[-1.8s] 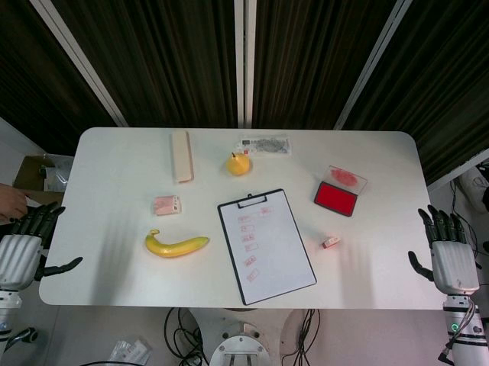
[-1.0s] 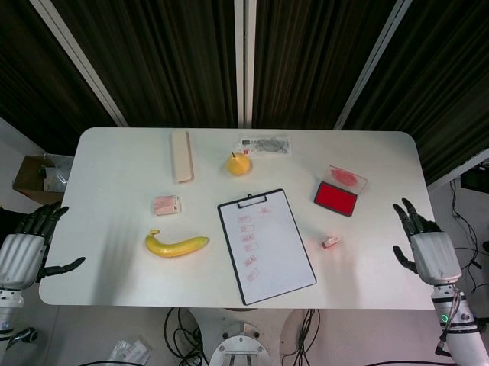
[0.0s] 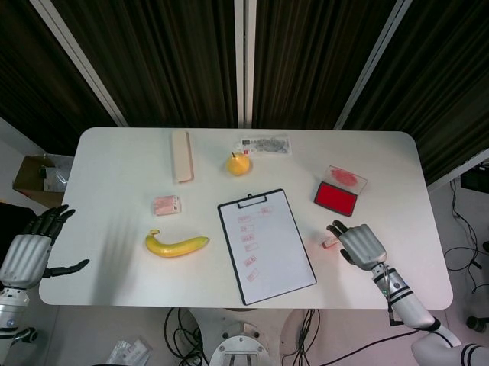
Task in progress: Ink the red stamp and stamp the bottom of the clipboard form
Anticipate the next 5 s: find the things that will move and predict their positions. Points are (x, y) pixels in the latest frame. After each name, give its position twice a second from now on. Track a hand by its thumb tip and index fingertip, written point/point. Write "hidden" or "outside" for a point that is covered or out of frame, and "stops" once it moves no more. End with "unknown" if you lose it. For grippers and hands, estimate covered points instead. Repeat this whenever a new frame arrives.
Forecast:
small red and white stamp: (331, 242) (331, 242) (331, 242) (332, 242) (332, 241) (343, 220) (347, 204) (347, 198) (347, 197) (343, 196) (308, 205)
left robot hand: (89, 260)/(76, 210) (89, 260)/(76, 210) (87, 260)/(73, 210) (86, 260)/(72, 210) (86, 260)/(71, 210) (86, 260)/(71, 210) (85, 260)/(71, 210) (84, 259)/(70, 210) (84, 259)/(69, 210) stops
right robot hand: (341, 249)/(327, 227) (339, 248)/(328, 231) (336, 246)/(329, 234) (335, 245)/(329, 237) (335, 243)/(330, 236) (345, 223)/(342, 213) (348, 207)/(346, 197) (347, 202)/(344, 191) (347, 201)/(344, 191) (344, 199)/(341, 190) (311, 209)/(307, 200)

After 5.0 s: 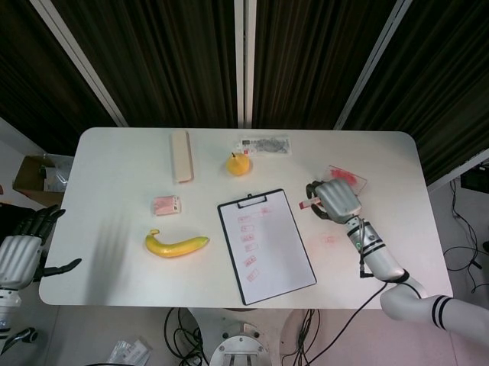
small red and white stamp: (309, 202) (281, 246) (267, 274) (263, 284) (261, 284) (261, 286) (261, 286) (256, 281) (278, 255) (311, 242) (325, 238)
left robot hand: (81, 259)/(66, 209) (78, 260)/(61, 211) (76, 260)/(59, 211) (75, 261)/(57, 212) (73, 262)/(56, 213) (73, 261)/(56, 213) (73, 261)/(55, 212) (72, 260)/(54, 211) (76, 261)/(58, 212) (81, 261)/(64, 212) (81, 261)/(65, 213)
right robot hand: (313, 206)/(309, 197) (285, 248)/(277, 240) (271, 276)/(260, 269) (267, 285)/(254, 279) (265, 285)/(251, 279) (266, 286)/(252, 281) (266, 287)/(253, 281) (261, 282)/(249, 276) (284, 258)/(275, 250) (316, 245)/(309, 237) (329, 241)/(323, 233)

